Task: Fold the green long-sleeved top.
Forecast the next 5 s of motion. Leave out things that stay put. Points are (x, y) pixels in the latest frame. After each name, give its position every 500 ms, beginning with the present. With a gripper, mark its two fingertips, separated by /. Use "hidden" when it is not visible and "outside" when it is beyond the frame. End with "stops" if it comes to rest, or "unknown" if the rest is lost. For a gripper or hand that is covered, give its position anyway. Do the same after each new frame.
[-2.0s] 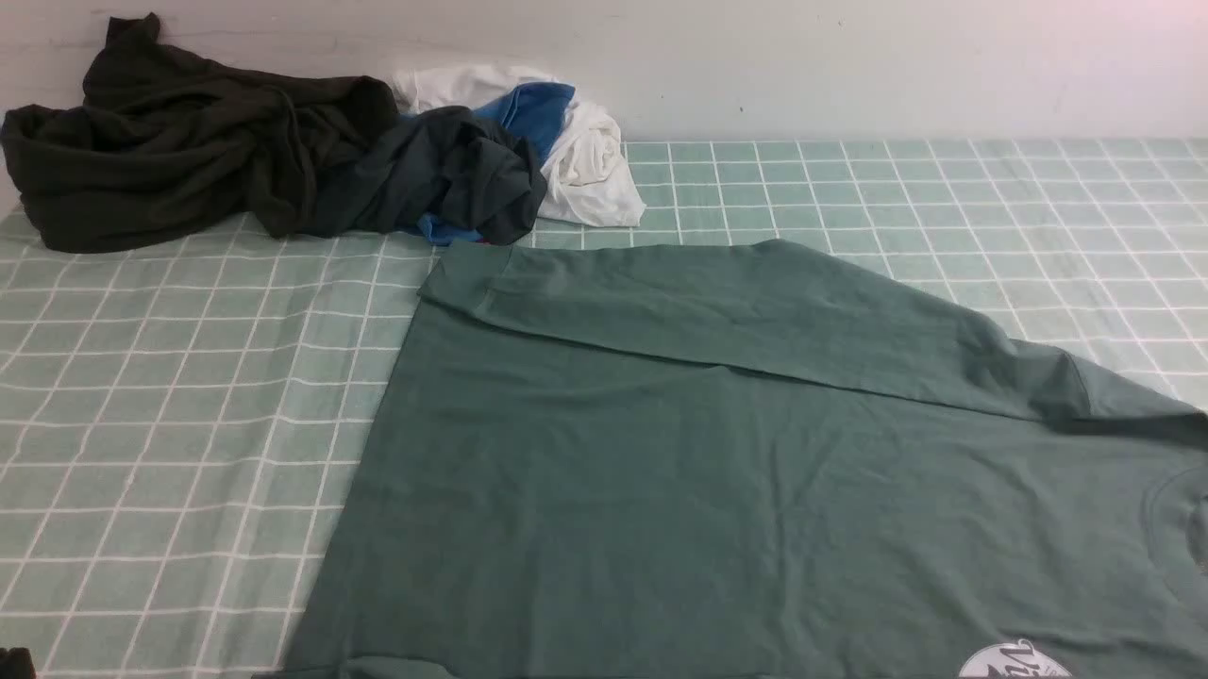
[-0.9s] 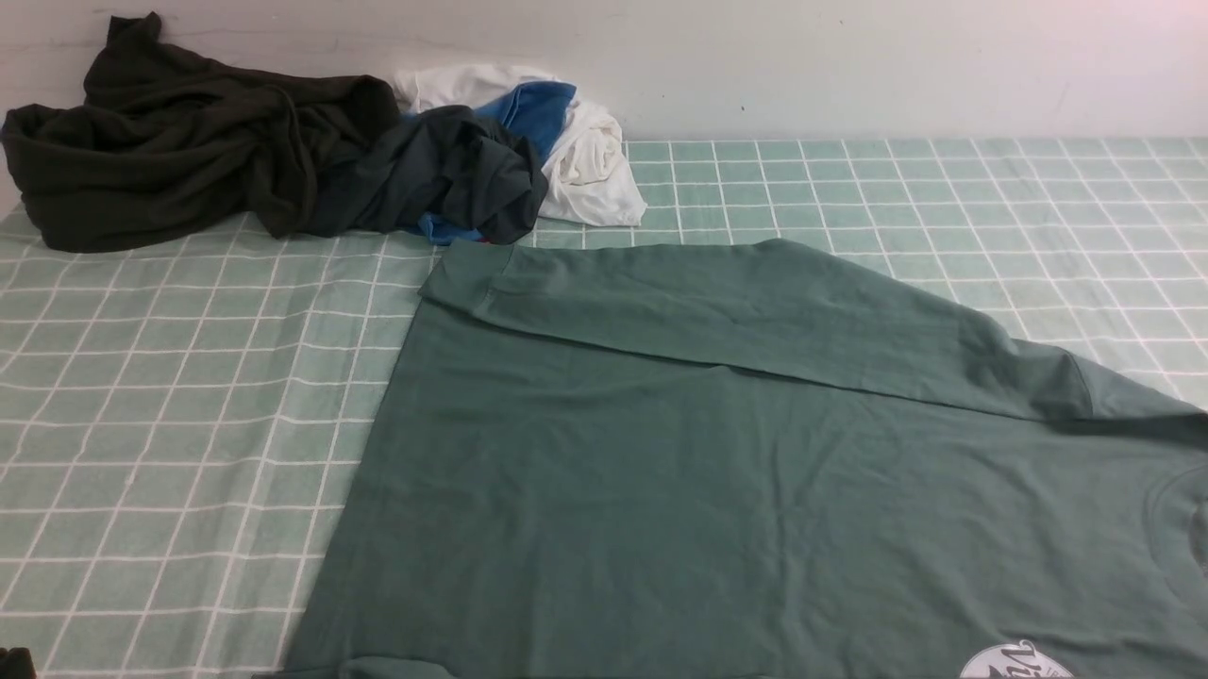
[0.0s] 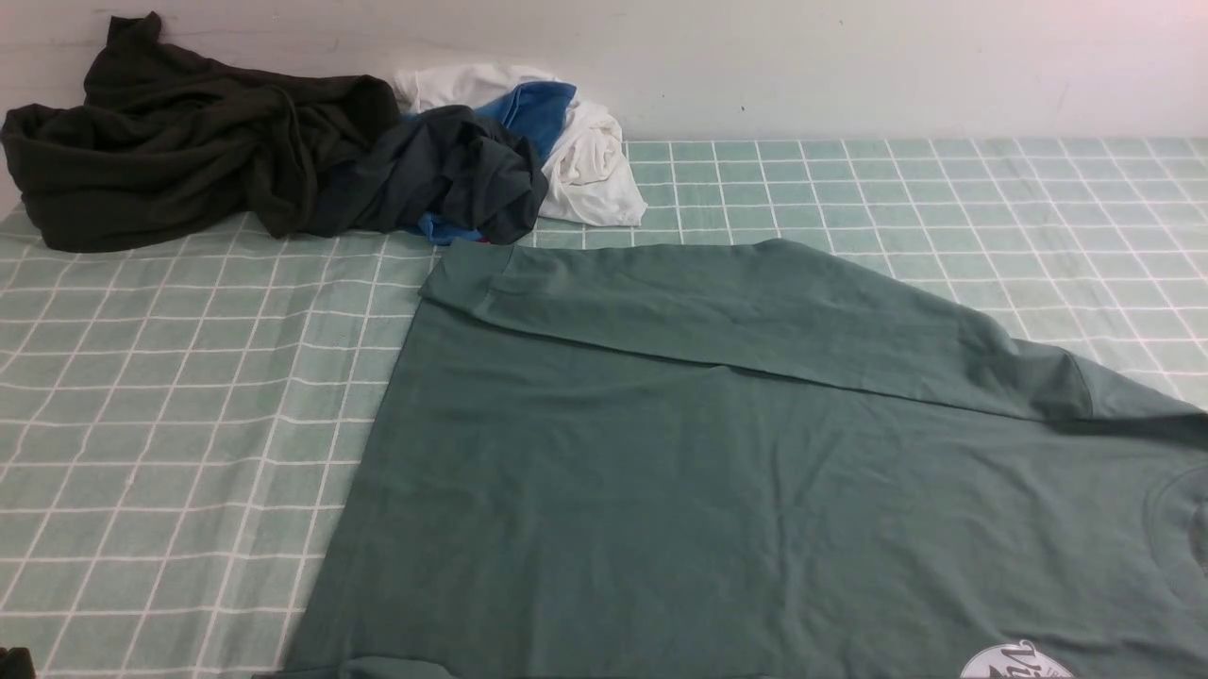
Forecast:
robot's left gripper: (19, 671)/(19, 671) (64, 663)/(64, 663) (111, 627)/(111, 627) (112, 573)/(113, 573) (285, 654)/(302, 672) (364, 612)/(400, 665) (387, 667)/outside (477, 436)/(477, 436) (341, 662)/outside (366, 664)/outside (455, 463)/(457, 465)
robot's right gripper: outside outside outside outside outside outside (1093, 669)/(1093, 669) (1100, 607)/(1100, 607) (1099, 596)/(1099, 596) (1096, 582)/(1096, 582) (1097, 579)/(1097, 579)

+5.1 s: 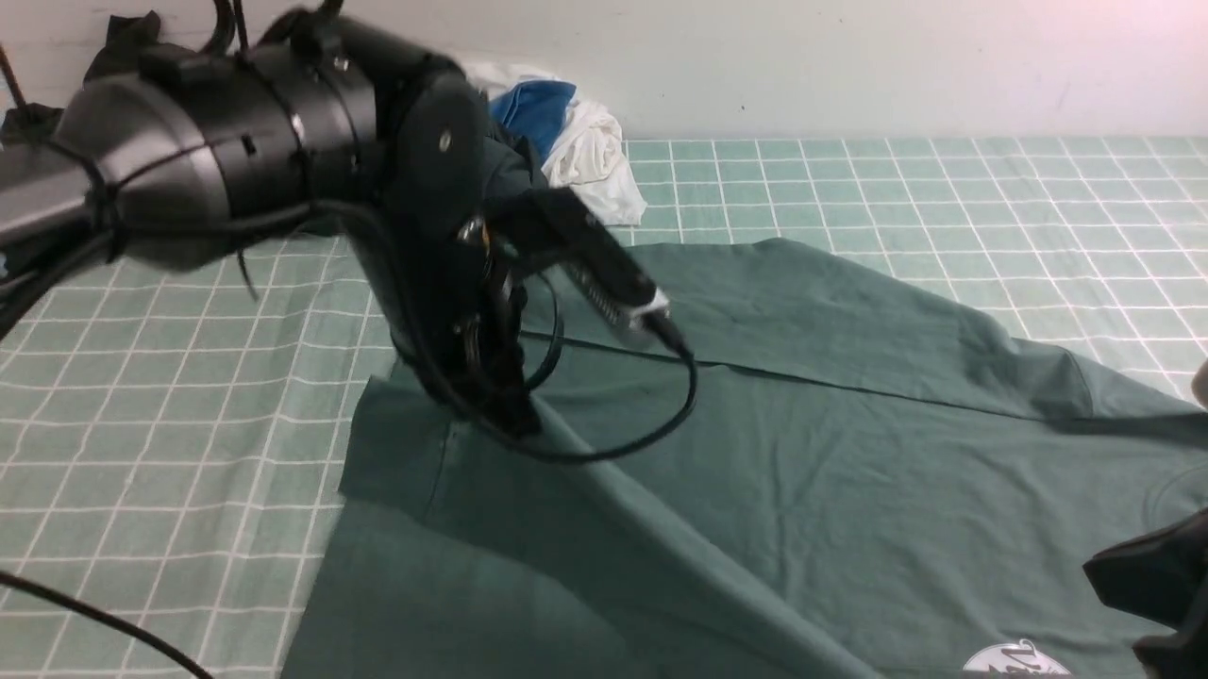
robot's left gripper: (474, 407)/(476, 410) (455, 414)/(461, 423) (400, 270)/(444, 291) (436, 271)/(476, 282) (425, 282)/(459, 290) (442, 267)/(445, 268) (398, 182)/(401, 183) (335, 585)/(340, 587) outside outside outside
robot's right gripper: (1103, 579)/(1103, 579) (1191, 559)/(1191, 559) (1157, 566)/(1157, 566) (1137, 532)/(1137, 532) (1138, 534)/(1138, 534) (1138, 534)/(1138, 534) (1132, 537)/(1132, 537) (1101, 580)/(1102, 580) outside/(1095, 665) stops

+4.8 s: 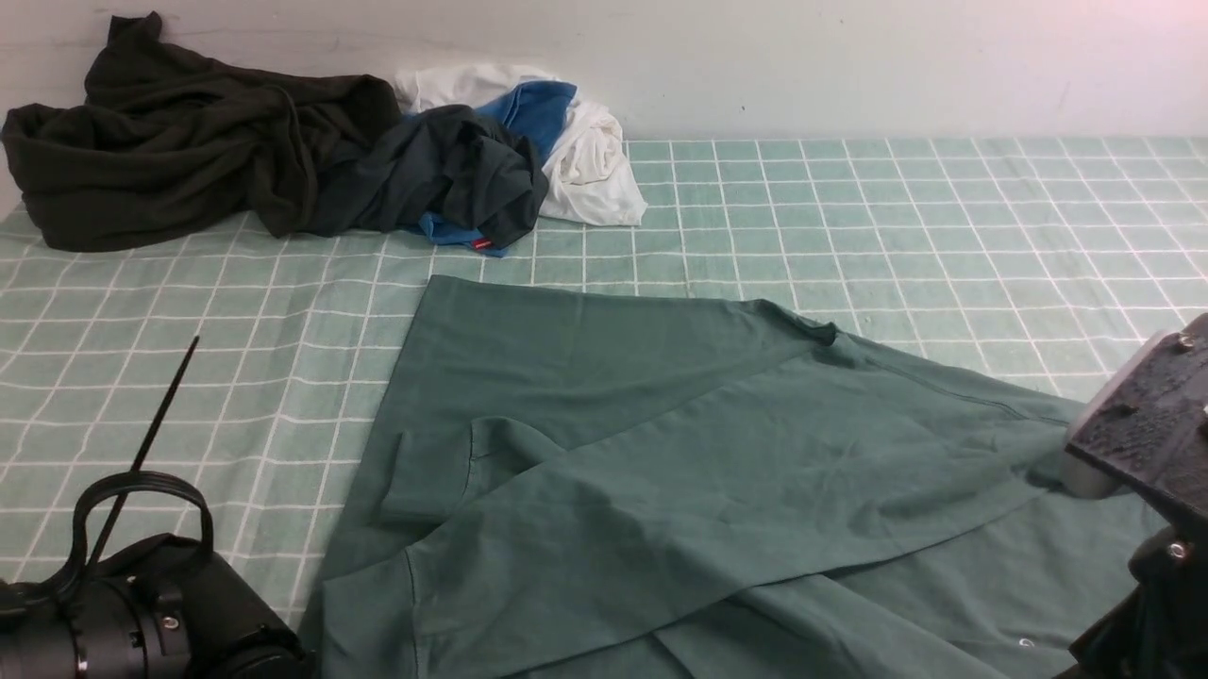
green long-sleeved top: (744, 509) (744, 509) (734, 515) (725, 520) (712, 518) (699, 479) (741, 419) (747, 422) stops
robot's left gripper: outside outside outside outside outside (279, 396)/(280, 397) (410, 257)/(411, 258) (377, 234)/(407, 256) (401, 281)/(406, 283) (378, 467)/(378, 467) (377, 466)/(377, 466)
robot's right gripper: outside/(1090, 669) outside/(1098, 659) outside outside outside (1027, 398)/(1028, 395) (940, 290)/(943, 286) (915, 317)/(957, 294) (1084, 343)/(1145, 334) (1206, 471)/outside (1175, 495)/outside

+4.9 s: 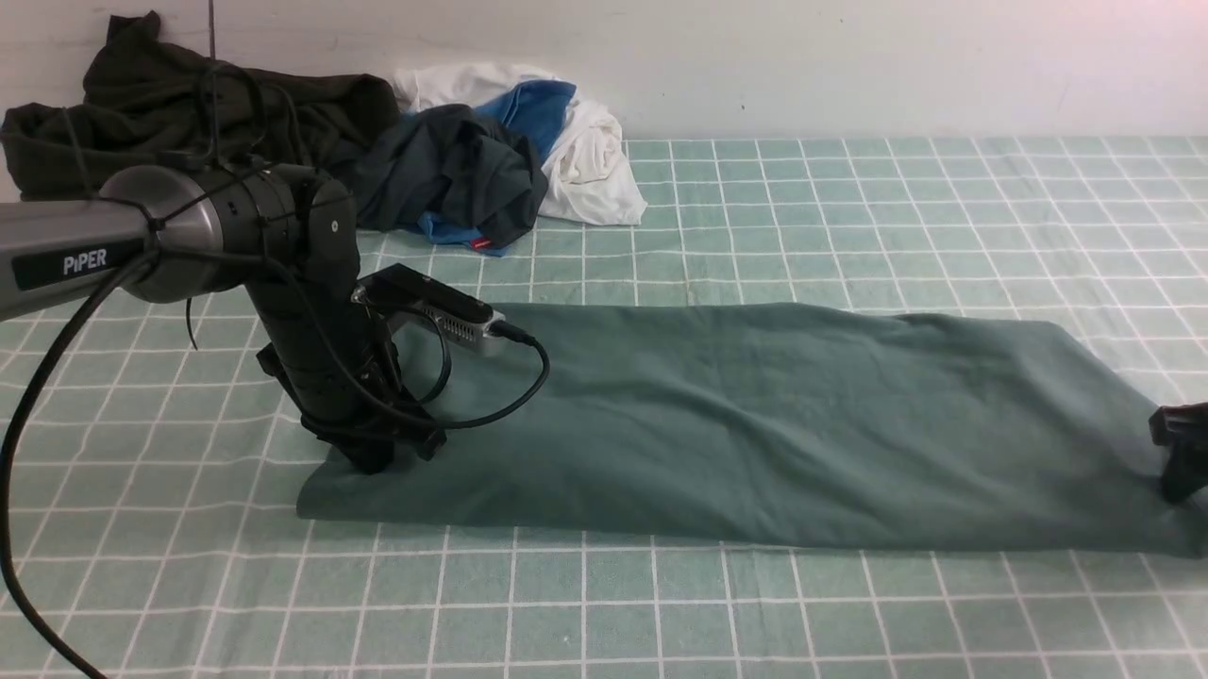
green long-sleeved top: (751, 426) (751, 411) (646, 375) (608, 402) (593, 413) stops
robot's left gripper: (377, 466)/(377, 466) (345, 365)/(345, 365) (48, 233)/(48, 233) outside outside outside stops
robot's right gripper: (1179, 499)/outside outside (721, 122)/(726, 119) (405, 330)/(440, 309) (521, 170)/(567, 138) (905, 227)/(905, 227) (1076, 385)/(1076, 385) outside outside outside outside

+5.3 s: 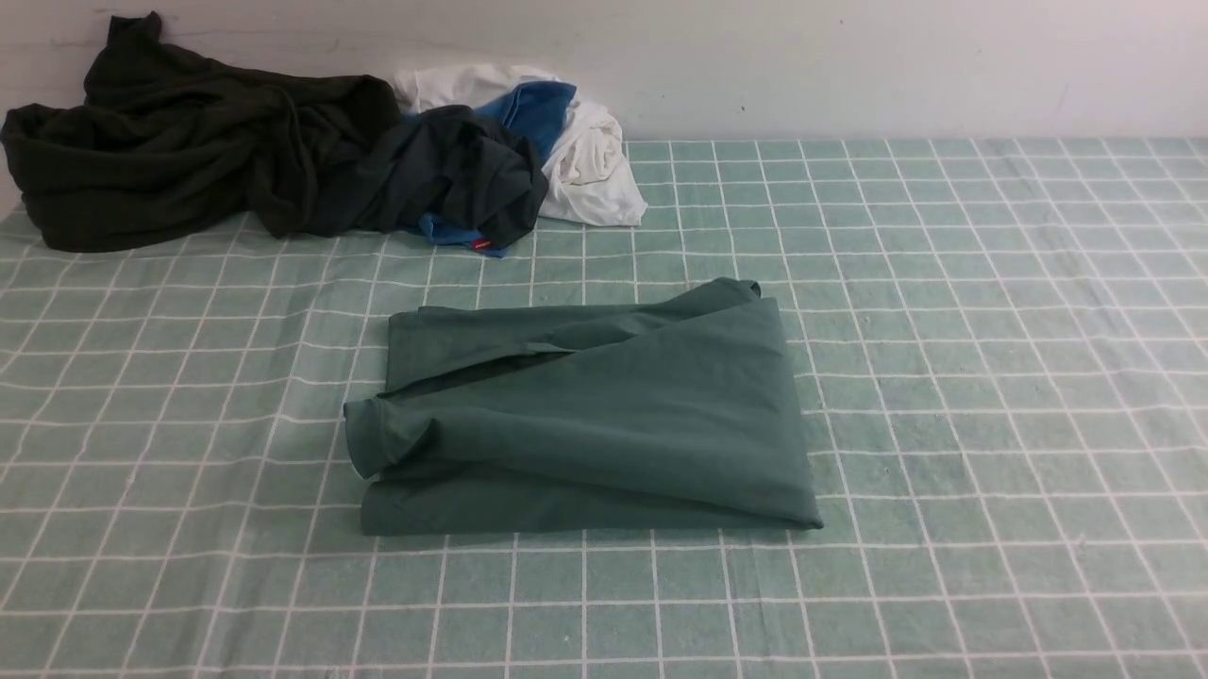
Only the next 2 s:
robot's left gripper: outside outside (25, 671)/(25, 671) stops

